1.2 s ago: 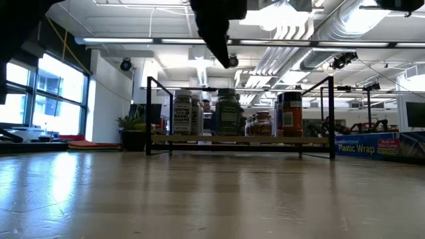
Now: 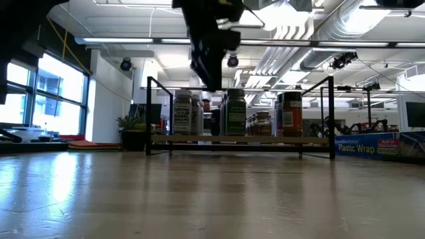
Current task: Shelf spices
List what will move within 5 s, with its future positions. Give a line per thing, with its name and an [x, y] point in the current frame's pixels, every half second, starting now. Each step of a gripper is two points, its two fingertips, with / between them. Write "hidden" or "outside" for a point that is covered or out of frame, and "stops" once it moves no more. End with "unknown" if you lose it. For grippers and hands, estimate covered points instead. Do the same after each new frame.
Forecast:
robot's left gripper: [215, 95]/[219, 93] outside outside [102, 4]/outside [116, 17]/[112, 4] [122, 54]/[118, 43] [122, 72]/[120, 64] [122, 76]/[120, 67] [117, 74]/[113, 65] [114, 65]/[109, 55] [109, 60]/[102, 49]
robot's right gripper: outside outside outside outside [356, 13]/[356, 13] [342, 56]/[342, 56] stops

